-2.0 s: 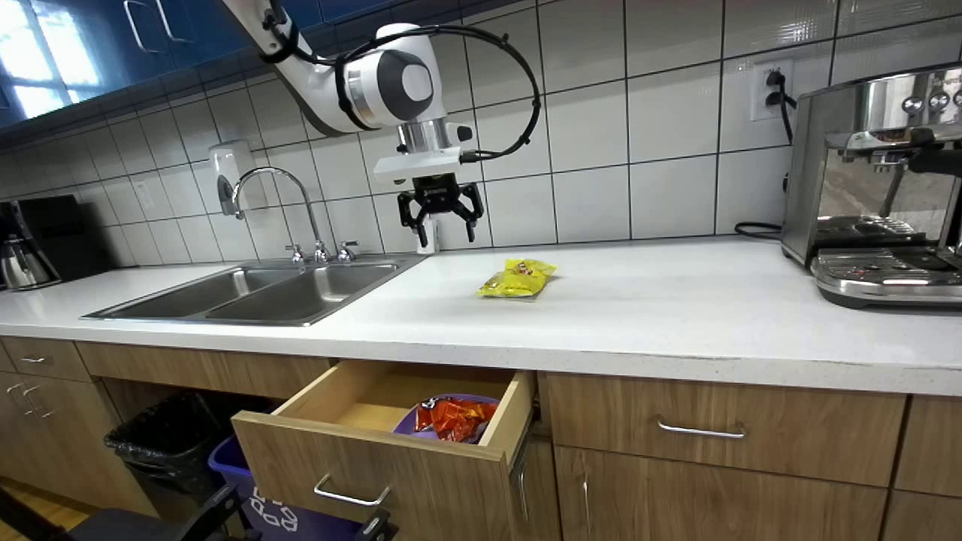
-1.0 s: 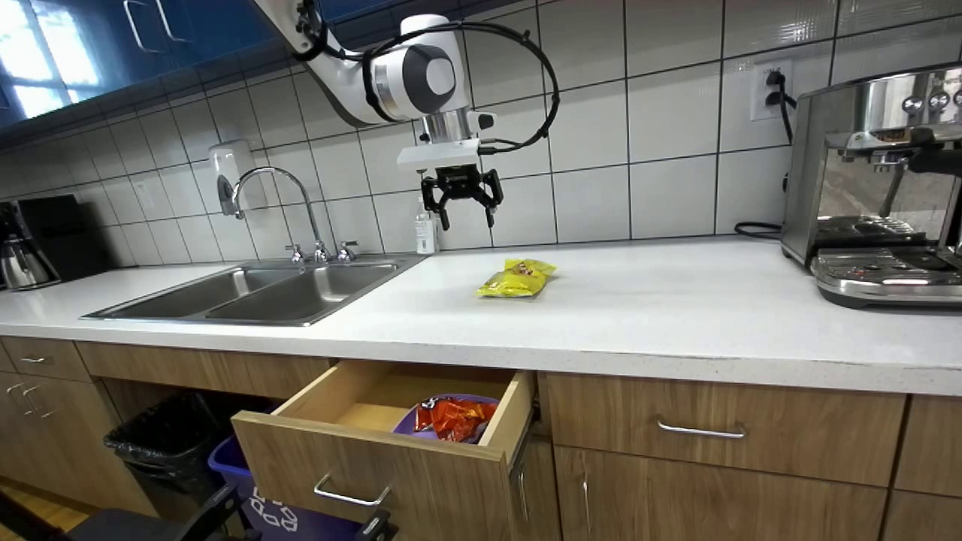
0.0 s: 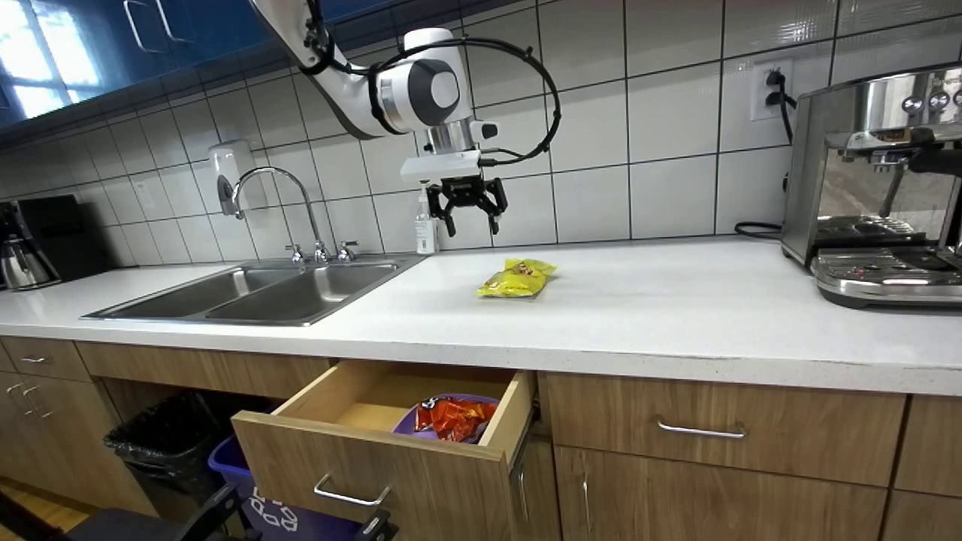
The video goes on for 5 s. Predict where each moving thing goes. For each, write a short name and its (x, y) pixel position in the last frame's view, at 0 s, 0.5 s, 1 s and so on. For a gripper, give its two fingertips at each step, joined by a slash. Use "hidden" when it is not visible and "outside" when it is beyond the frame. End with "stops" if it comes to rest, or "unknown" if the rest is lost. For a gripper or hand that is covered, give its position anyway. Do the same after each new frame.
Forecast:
yellow chip bag: (517, 278) (517, 278) (517, 278) (517, 278) (517, 278) (516, 279) (516, 279) (509, 282) (502, 284) (495, 287) (488, 295)
gripper: (495, 233)/(455, 236) (509, 234)/(469, 238) (521, 236)/(483, 240) (530, 245)/(492, 248) (533, 257)/(496, 259) (533, 269)/(496, 271) (532, 278)/(495, 280) (528, 282)/(490, 283) (523, 287)/(486, 288) (512, 291)/(474, 292) (505, 297)/(465, 299)

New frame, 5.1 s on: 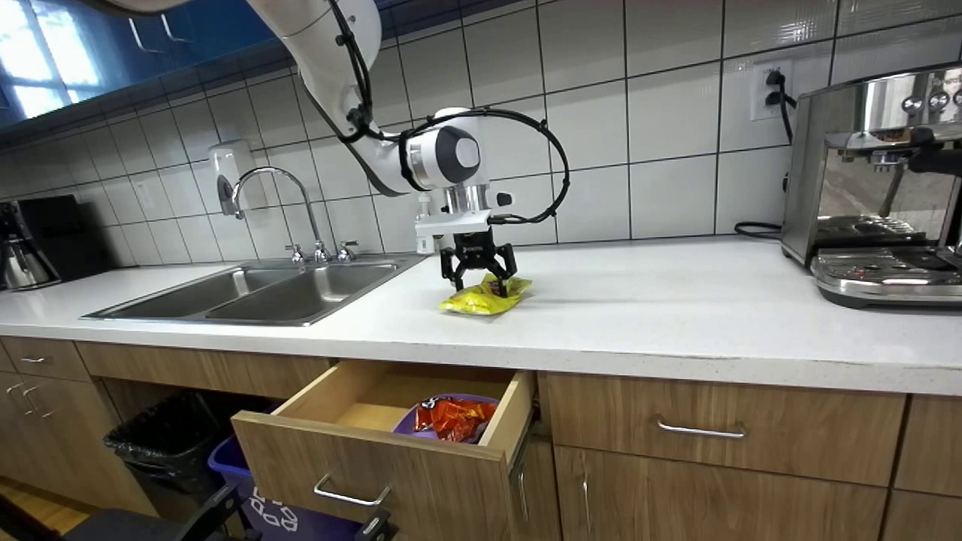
yellow chip bag: (487, 296) (482, 304) (473, 313) (456, 323) (437, 334) (409, 344) (389, 373) (382, 405) stops
gripper: (503, 298)/(463, 300) (495, 305)/(452, 306) (482, 314)/(438, 315) (467, 325)/(421, 325) (446, 334)/(399, 334) (420, 341)/(372, 342) (388, 355)/(340, 356) (369, 360)/(321, 361) (371, 345)/(321, 346) (373, 351)/(321, 351) (362, 369)/(306, 369)

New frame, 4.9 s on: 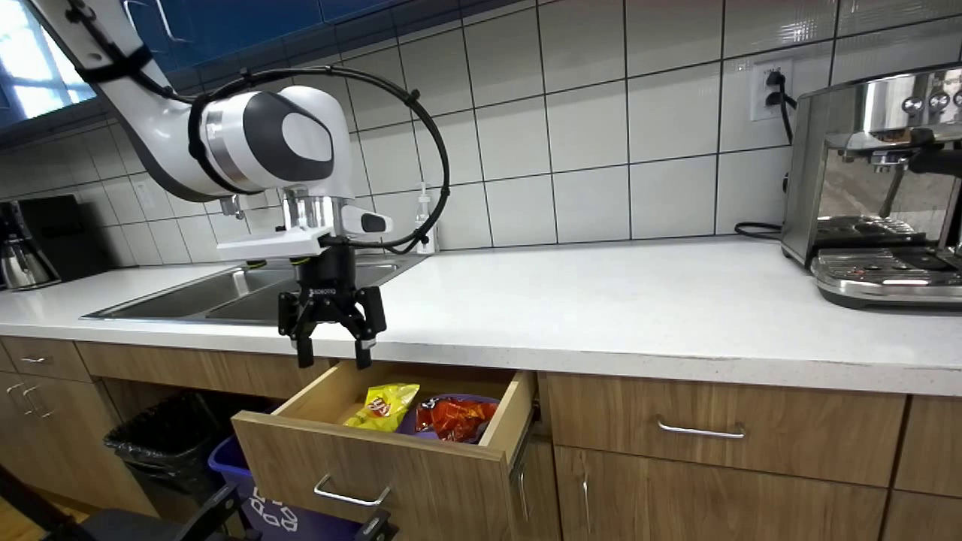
yellow chip bag: (382, 410) (382, 410) (382, 410) (382, 410) (382, 410) (382, 410) (383, 409) (388, 405) (393, 402) (401, 396) (409, 390)
wooden drawer with metal handle: (389, 446) (389, 446) (389, 446) (389, 446) (389, 446) (389, 446) (390, 445) (395, 442) (399, 439) (405, 432) (411, 427)
purple bowl: (448, 425) (448, 425) (448, 425) (448, 425) (448, 425) (448, 425) (449, 424) (453, 418) (456, 413) (462, 404) (468, 397)
red-orange snack bag: (455, 419) (455, 419) (455, 419) (455, 419) (455, 419) (455, 419) (456, 418) (459, 413) (463, 408) (467, 400) (472, 392)
gripper: (364, 367)/(309, 367) (354, 387)/(294, 385) (346, 401)/(284, 399) (351, 415)/(286, 414) (358, 435)/(292, 436) (367, 448)/(301, 449) (379, 451)/(316, 452) (390, 446)/(330, 447) (400, 436)/(343, 437) (413, 424)/(359, 425) (423, 417)/(371, 418)

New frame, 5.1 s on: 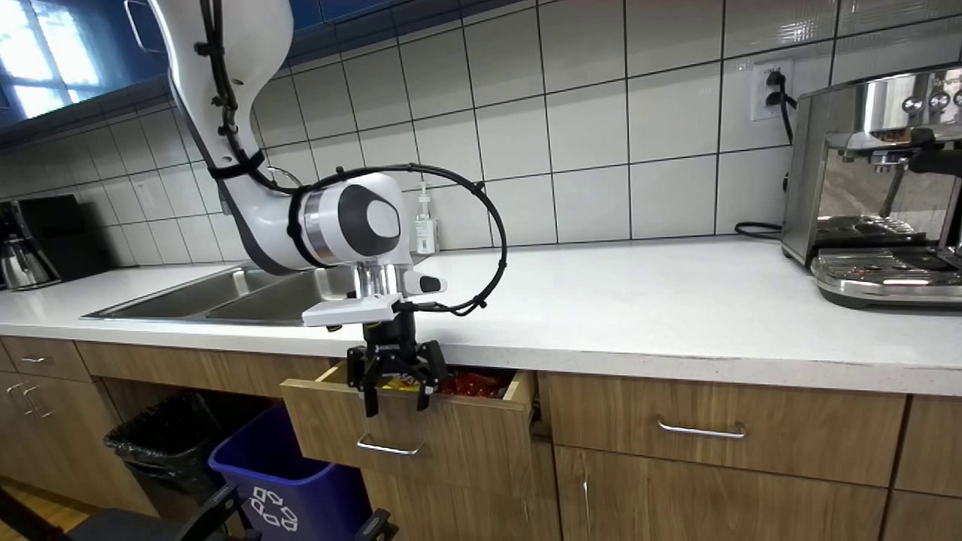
wooden drawer with metal handle: (412, 425) (417, 419) (421, 415) (425, 412) stops
gripper: (425, 415)/(374, 416) (433, 407)/(383, 408) (439, 399)/(390, 401) (443, 394)/(396, 396) (447, 390)/(400, 392) (447, 390)/(400, 391) (448, 386)/(401, 388) (449, 363)/(403, 366) (447, 348)/(401, 351) (448, 315)/(404, 319) (451, 275)/(409, 280)

